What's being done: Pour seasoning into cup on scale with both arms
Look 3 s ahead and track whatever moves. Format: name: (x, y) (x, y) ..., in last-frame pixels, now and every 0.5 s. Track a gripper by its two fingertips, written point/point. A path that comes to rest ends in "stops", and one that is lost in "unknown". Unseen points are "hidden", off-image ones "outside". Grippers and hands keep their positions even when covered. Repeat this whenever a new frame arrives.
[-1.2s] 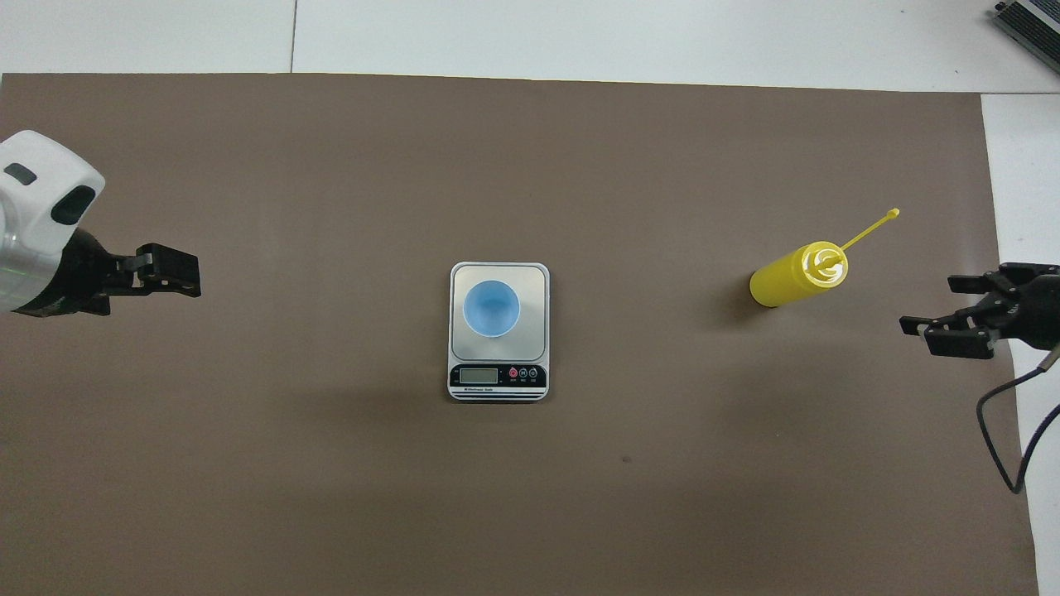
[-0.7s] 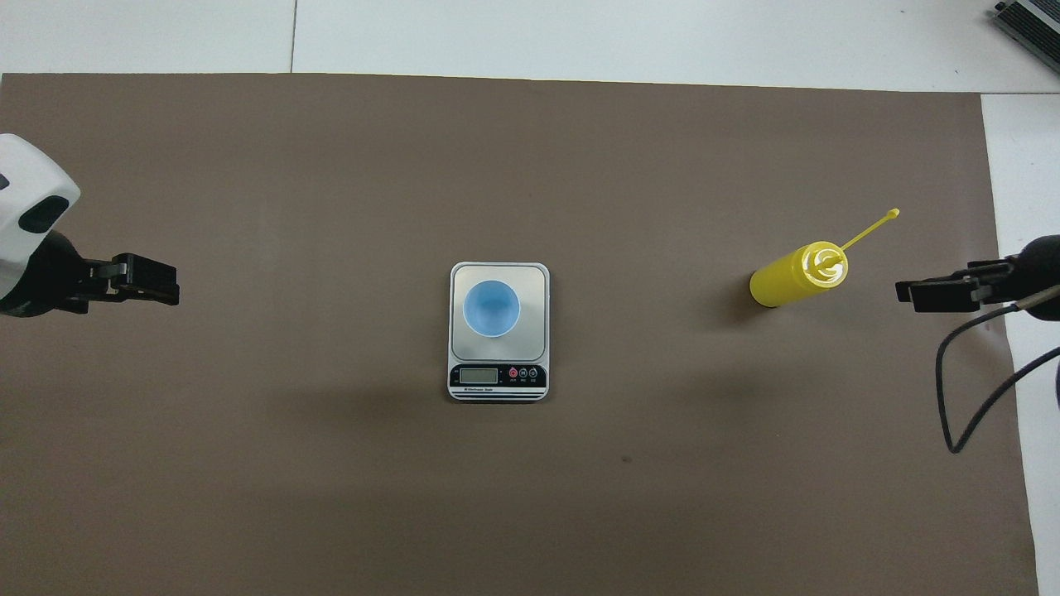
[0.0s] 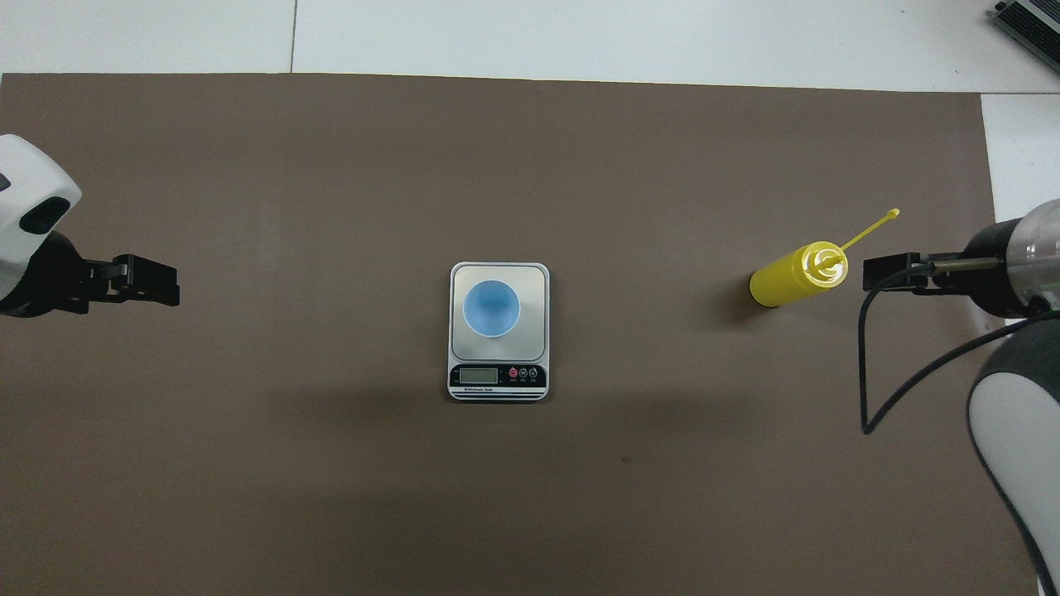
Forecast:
robot's right gripper: (962, 282)/(871, 279) (957, 273)/(864, 268) (967, 262)/(873, 257) (971, 270)/(875, 265) (990, 273)/(893, 263) stops

